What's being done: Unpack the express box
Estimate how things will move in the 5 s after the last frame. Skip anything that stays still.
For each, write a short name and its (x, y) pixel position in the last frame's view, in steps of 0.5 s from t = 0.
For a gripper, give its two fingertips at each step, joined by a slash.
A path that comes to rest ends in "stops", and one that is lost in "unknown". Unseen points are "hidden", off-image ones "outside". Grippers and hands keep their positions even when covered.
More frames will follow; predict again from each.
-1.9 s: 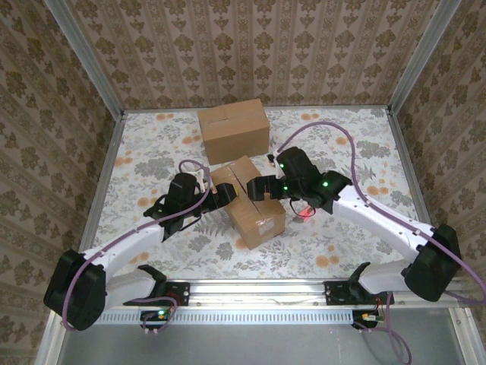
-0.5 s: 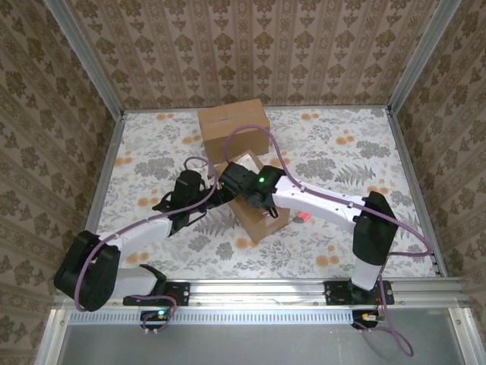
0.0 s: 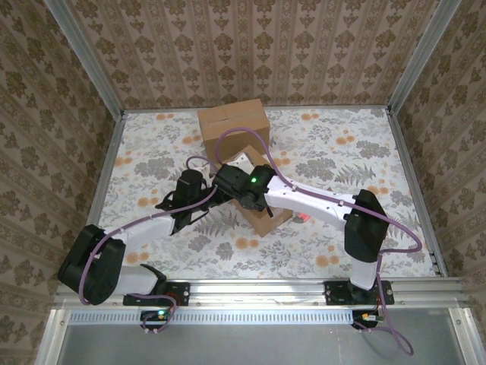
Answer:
slit cardboard box with white label: (254, 191) (257, 191) (259, 192) (263, 194) (267, 194) (264, 193) (260, 193) (256, 196) (255, 196) (256, 195) (259, 192)
robot's left gripper: (227, 193)/(241, 186) (225, 196)/(240, 189) (226, 197)/(241, 191) (227, 198)/(242, 192) (228, 199)/(242, 192) (227, 197)/(243, 191) (227, 198)/(243, 192) (222, 196)/(241, 191) (208, 191)/(228, 186) (211, 181)/(228, 174) (216, 178)/(232, 170)
robot's right gripper: (261, 178)/(270, 171) (264, 166)/(271, 160) (272, 158)/(279, 152) (281, 156)/(285, 154) (289, 155)/(291, 154) (271, 165)/(287, 154) (261, 175)/(275, 158) (257, 172)/(270, 156) (258, 171)/(271, 155) stops

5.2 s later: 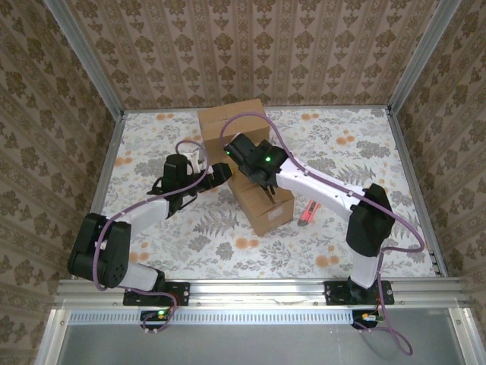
slit cardboard box with white label: (260, 190) (262, 180) (264, 174) (262, 169) (263, 171) (268, 173) (269, 182) (283, 185) (290, 187) stops
plush doll in orange and pink stripes: hidden hidden hidden hidden hidden (273, 173) (274, 181) hidden hidden (292, 186) (292, 186)
robot's left gripper: (217, 178)/(232, 171) (220, 177)/(234, 170) (221, 175)/(235, 168) (220, 174)/(235, 167) (217, 174)/(234, 168) (218, 175)/(234, 169) (219, 175)/(236, 170) (213, 182)/(232, 177) (215, 184)/(235, 180) (228, 167)/(249, 166) (245, 165)/(265, 165)
robot's right gripper: (253, 163)/(266, 149) (252, 157)/(259, 148) (251, 150)/(258, 141) (250, 145)/(252, 143) (253, 135)/(253, 135) (281, 118)/(282, 117) (281, 129)/(288, 126) (292, 156)/(306, 151) (288, 161)/(308, 155) (289, 156)/(319, 153) (300, 168)/(324, 168)

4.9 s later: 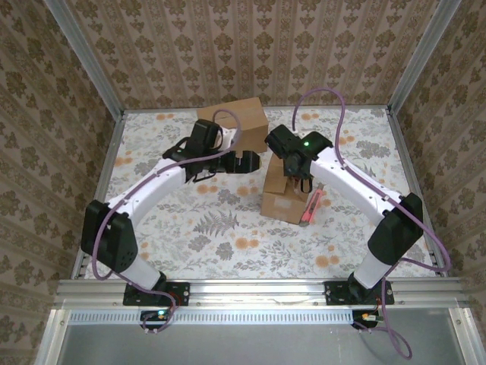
slit cardboard box with white label: (289, 187) (292, 185) (294, 183) (289, 182) (280, 185) (270, 194) stops
robot's left gripper: (239, 165)/(259, 165) (264, 172)/(284, 173) (263, 178)/(283, 179) (256, 181)/(276, 183) (249, 150)/(273, 154) (256, 159)/(284, 169) (243, 162)/(271, 175) (247, 170)/(275, 182) (247, 173)/(275, 183) (246, 172)/(264, 177) (240, 171)/(267, 180)
robot's right gripper: (297, 166)/(323, 165) (306, 171)/(327, 172) (324, 172)/(326, 172) (322, 173)/(323, 174) (314, 180)/(315, 180) (301, 180)/(302, 180) stops

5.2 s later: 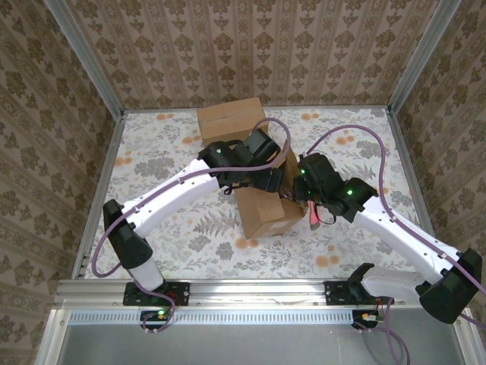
slit cardboard box with white label: (268, 192) (267, 191) (264, 192) (263, 195) (262, 197) (262, 198) (260, 202) (256, 205) (253, 206) (255, 206) (261, 203)
robot's left gripper: (248, 172)/(274, 180) (245, 172)/(274, 179) (243, 170)/(271, 180) (234, 160)/(260, 171) (232, 166)/(242, 170) (226, 179)/(232, 181) (220, 192)/(229, 195) (215, 187)/(243, 199) (216, 134)/(247, 152) (245, 155)/(262, 176) (229, 170)/(245, 194)
robot's right gripper: (299, 183)/(300, 183) (296, 183)/(297, 183) (294, 183)/(295, 183) (293, 183)/(294, 183) (294, 183)/(295, 183) (293, 182)/(294, 182) (285, 185)/(286, 185) (277, 187)/(277, 187) (275, 187)/(276, 187) (278, 184)/(279, 184) (282, 183)/(282, 183)

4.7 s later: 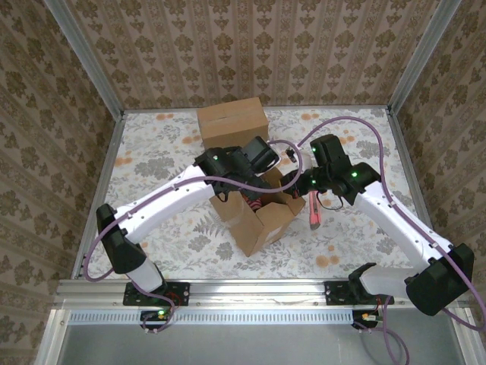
slit cardboard box with white label: (257, 206) (264, 202) (263, 201) (258, 197) (254, 195) (253, 195) (252, 195) (253, 195) (255, 195) (257, 192) (257, 190)
plush doll in orange and pink stripes: (256, 206) (262, 204) (260, 203) (256, 203) (252, 203) (251, 202) (251, 202) (253, 201) (255, 200) (257, 200) (258, 196)
robot's left gripper: (240, 161)/(258, 184) (225, 169)/(241, 191) (225, 168)/(231, 175) (224, 169)/(224, 170) (218, 168)/(219, 168) stops
robot's right gripper: (280, 184)/(281, 184) (282, 183)/(282, 183) (282, 183)/(282, 183) (277, 185)/(285, 181) (267, 195)/(276, 183) (256, 192)/(256, 191) (240, 189)/(240, 189) (240, 189)/(240, 189) (246, 193)/(246, 193) (250, 193)/(253, 188) (247, 200)/(262, 186)

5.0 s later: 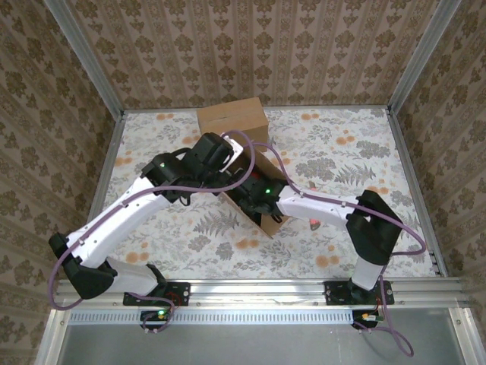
slit cardboard box with white label: (257, 190) (260, 188) (257, 188) (253, 188) (248, 186) (244, 185) (210, 171) (177, 158) (150, 142) (157, 124) (161, 124)
plush doll in orange and pink stripes: (258, 196) (260, 195) (256, 197) (258, 192) (263, 182) (268, 172) (296, 170) (324, 168) (348, 170) (356, 173) (359, 177)
robot's left gripper: (220, 169)/(220, 170) (219, 169)/(220, 169) (214, 167)/(215, 168) (214, 169)/(214, 169) (213, 170)/(213, 170) (206, 172)/(207, 172) (184, 174)/(185, 174) (122, 174)/(123, 173) (113, 153)/(114, 153) (125, 134)/(126, 133) (114, 135)/(137, 119)
robot's right gripper: (247, 200)/(261, 186) (249, 197)/(256, 191) (253, 195)/(254, 194) (253, 187)/(254, 186) (258, 180)/(259, 179) (269, 167)/(271, 166) (315, 137)/(316, 137) (345, 144)/(347, 145) (355, 161)/(356, 161) (361, 160)/(362, 160) (362, 169)/(366, 169)

